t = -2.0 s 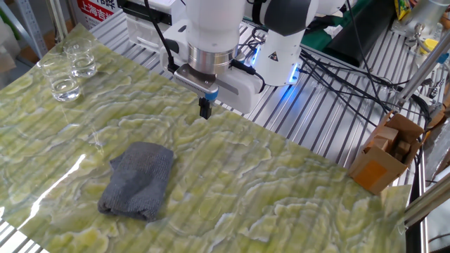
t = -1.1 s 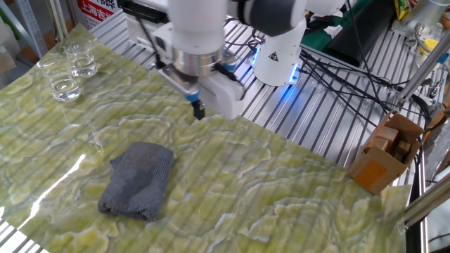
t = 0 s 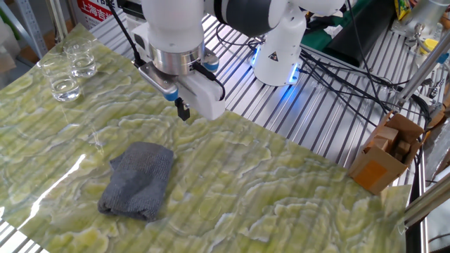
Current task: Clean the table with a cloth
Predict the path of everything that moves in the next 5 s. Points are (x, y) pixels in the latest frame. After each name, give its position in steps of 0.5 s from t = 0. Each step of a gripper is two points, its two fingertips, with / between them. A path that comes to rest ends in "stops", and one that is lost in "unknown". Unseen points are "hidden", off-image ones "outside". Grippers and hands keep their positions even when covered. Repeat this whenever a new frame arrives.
gripper: (183, 117)/(183, 117) (183, 117)/(183, 117) (183, 117)/(183, 117) (182, 118)/(182, 118) (173, 125)/(173, 125) (152, 136)/(152, 136) (141, 139)/(141, 139) (134, 147)/(134, 147) (132, 159)/(132, 159) (133, 164)/(133, 164) (133, 164)/(133, 164)

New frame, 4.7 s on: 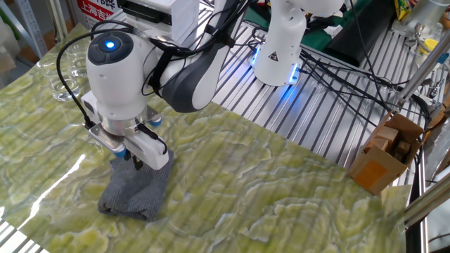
gripper: (133, 164)/(133, 164) (133, 164)/(133, 164) (129, 161)/(136, 166) (121, 159)/(146, 178) (120, 164)/(146, 181) (120, 168)/(146, 184) (121, 172)/(147, 188) (121, 173)/(147, 189) (121, 173)/(147, 189) (121, 173)/(147, 189) (134, 179)/(139, 182)

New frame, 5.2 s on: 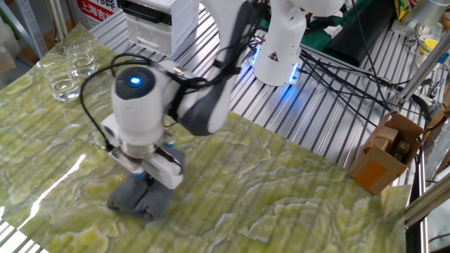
gray folded cloth: (147, 182) (167, 186) (181, 188) (184, 192) (184, 192) (184, 192) (194, 197) (204, 203) (213, 211) stops
gripper: (143, 179)/(147, 183) (164, 181)/(168, 186) (176, 181)/(180, 186) (182, 184)/(185, 189) (181, 185)/(185, 190) (181, 185)/(185, 190) (187, 188)/(192, 193) (197, 193)/(202, 198) (209, 202)/(214, 207) (210, 208)/(214, 213) (208, 208)/(212, 213)

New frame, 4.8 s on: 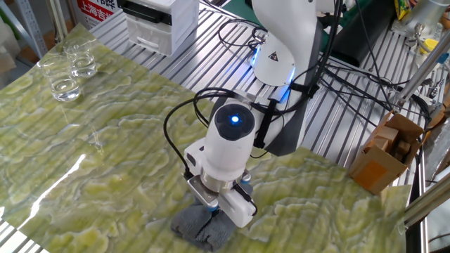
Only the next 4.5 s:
gray folded cloth: (213, 214) (212, 214) (207, 210) (193, 202) (176, 195) (173, 195) (189, 203) (204, 211) (202, 209) (190, 202)
gripper: (209, 209)/(213, 214) (208, 208)/(212, 213) (202, 206)/(207, 211) (191, 200)/(196, 204) (176, 191)/(181, 195) (172, 190)/(177, 194) (181, 197)/(186, 201) (198, 205)/(203, 210) (203, 205)/(208, 210) (191, 201)/(196, 205)

